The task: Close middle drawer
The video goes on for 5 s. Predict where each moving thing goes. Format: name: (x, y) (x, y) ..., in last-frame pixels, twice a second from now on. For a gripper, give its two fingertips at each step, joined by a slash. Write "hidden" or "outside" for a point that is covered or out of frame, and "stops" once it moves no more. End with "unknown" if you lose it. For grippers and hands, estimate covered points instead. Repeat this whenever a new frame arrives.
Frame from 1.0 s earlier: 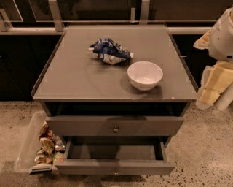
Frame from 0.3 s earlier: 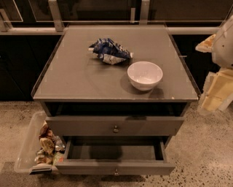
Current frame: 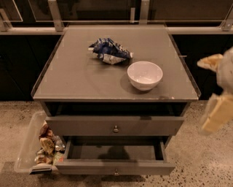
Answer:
robot gripper: (198, 64)/(205, 131) (184, 108)/(181, 165) (172, 138)/(169, 180) (161, 160)/(162, 185) (156, 171)/(158, 185) (153, 176)/(155, 183) (150, 172)/(150, 177) (151, 172)/(152, 176) (153, 172)/(153, 176) (152, 174)/(153, 178) (152, 177)/(153, 180)

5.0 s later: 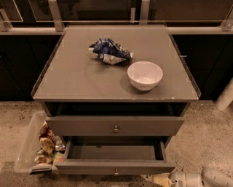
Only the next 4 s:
grey wooden drawer with metal knob: (115, 155) (115, 151) (115, 148) (116, 146) stops
robot gripper: (152, 177)/(153, 180) (150, 169)/(151, 172) (146, 161)/(147, 164) (143, 156)/(144, 159) (141, 153)/(142, 156) (150, 166)/(151, 169) (163, 179)/(164, 183) (161, 178)/(162, 183) (163, 176)/(159, 184)

